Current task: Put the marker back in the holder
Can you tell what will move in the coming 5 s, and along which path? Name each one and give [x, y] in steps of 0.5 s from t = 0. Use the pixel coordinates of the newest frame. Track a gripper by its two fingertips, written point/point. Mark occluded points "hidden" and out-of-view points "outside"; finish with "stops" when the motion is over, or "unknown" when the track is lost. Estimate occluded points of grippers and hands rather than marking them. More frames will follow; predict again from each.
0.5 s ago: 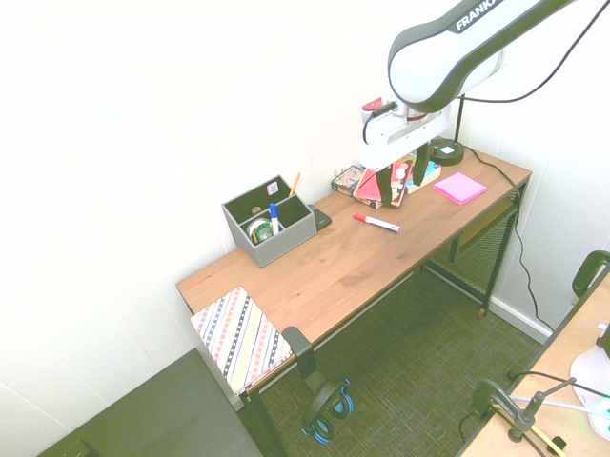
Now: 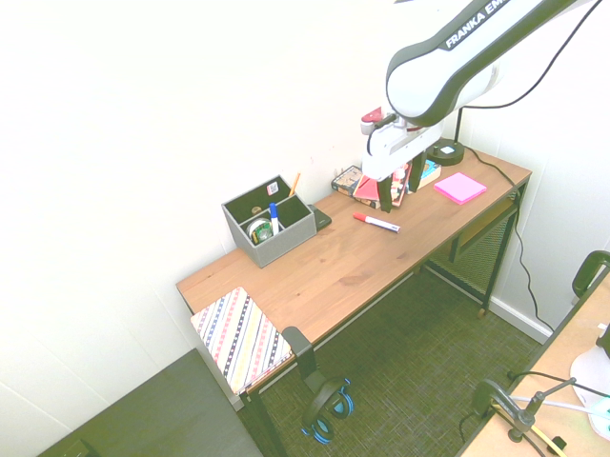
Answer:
white marker with red cap: [376, 223] [376, 223] [376, 223] [376, 223] [376, 224] [375, 224] [368, 219] [342, 215] [315, 210] [300, 210] [296, 211]
robot gripper: [387, 211]/[413, 191] [392, 221]/[413, 201] [395, 231]/[411, 210] [385, 239]/[400, 218] [381, 239]/[392, 224] [383, 235]/[390, 227] [377, 228]/[384, 221] [347, 222]/[354, 216] [317, 217]/[324, 211] [299, 214]/[308, 210] [292, 214]/[302, 211]

